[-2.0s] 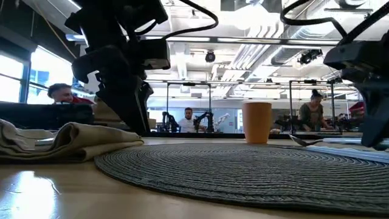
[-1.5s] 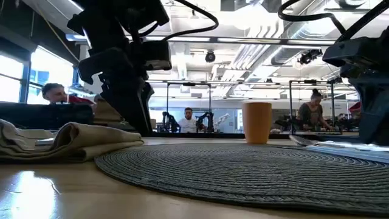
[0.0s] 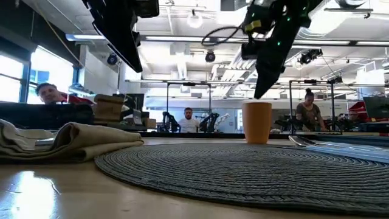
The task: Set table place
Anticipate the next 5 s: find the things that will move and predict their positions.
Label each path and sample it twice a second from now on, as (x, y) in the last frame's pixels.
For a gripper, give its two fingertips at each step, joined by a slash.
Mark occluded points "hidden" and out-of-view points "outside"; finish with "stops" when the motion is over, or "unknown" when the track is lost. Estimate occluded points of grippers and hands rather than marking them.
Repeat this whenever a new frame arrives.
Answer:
orange cup: (257, 122) (257, 122) (295, 112) (309, 122) stops
left gripper: (138, 72)/(142, 71) (137, 72)/(141, 71) (122, 74)/(126, 72) (88, 80)/(93, 78) (88, 78)/(93, 77) (86, 52)/(92, 50) outside outside outside outside outside
right gripper: (258, 99)/(255, 97) (262, 116)/(260, 113) (294, 99)/(293, 97) (310, 111)/(309, 108) (310, 106)/(308, 104) (294, 70)/(292, 68) (291, 48)/(288, 46) (304, 49)/(300, 47) (308, 52)/(305, 49) stops

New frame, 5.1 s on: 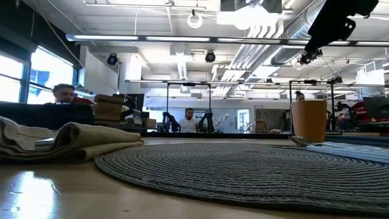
black plate: hidden hidden (30, 125) (36, 104) (74, 85) (129, 71) (212, 77) (241, 99) (244, 111) (244, 144) (243, 144)
left gripper: outside outside outside outside outside (97, 43)/(104, 36) (178, 52)/(186, 46) (197, 73)/(208, 66) (196, 80)/(208, 74) (191, 95)/(207, 95) (168, 109)/(182, 109)
right gripper: (308, 53)/(304, 50) (308, 53)/(304, 50) (308, 53)/(304, 50) (308, 53)/(304, 50) (307, 55)/(303, 52) (306, 57)/(302, 54) (306, 57)/(302, 54) (306, 57)/(302, 54) (306, 57)/(302, 54) (310, 60)/(306, 58) (333, 80)/(328, 77)

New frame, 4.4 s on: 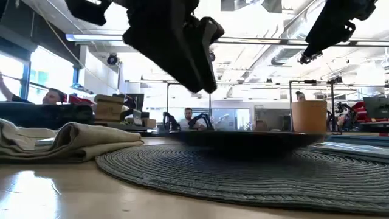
folded beige napkin: (66, 142) (66, 142) (66, 142) (66, 142) (66, 142) (66, 142) (66, 142) (66, 142) (61, 144) (56, 147) (56, 147)
spoon with light blue handle: (336, 145) (336, 145) (336, 145) (336, 145) (336, 145) (342, 146) (345, 146) stops
left gripper: (195, 92)/(212, 92) (172, 106)/(187, 106) (150, 120)/(162, 119) (131, 134)/(141, 133) (129, 149)/(140, 146) (132, 153)/(142, 150) (121, 148)/(131, 146) (99, 143)/(110, 141) (84, 142)/(97, 140) (86, 125)/(99, 123) (136, 32)/(141, 31)
right gripper: (306, 57)/(302, 54) (328, 76)/(323, 73) (350, 95)/(345, 93) (371, 116)/(365, 113) (384, 141)/(381, 137) outside outside (372, 89)/(365, 86) (372, 89)/(365, 86) (359, 81)/(352, 78) (292, 44)/(288, 42)

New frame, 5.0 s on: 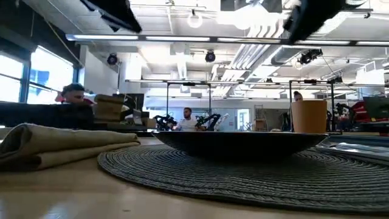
left gripper: (136, 32)/(141, 31) (116, 35)/(120, 33) (95, 38)/(99, 35) (91, 45)/(94, 41) (89, 46)/(92, 42) (93, 50)/(96, 46) (96, 53)/(98, 49) stops
right gripper: (292, 44)/(288, 42) (300, 40)/(297, 37) (309, 36)/(306, 32) (308, 38)/(306, 34) (303, 54)/(301, 50) stops

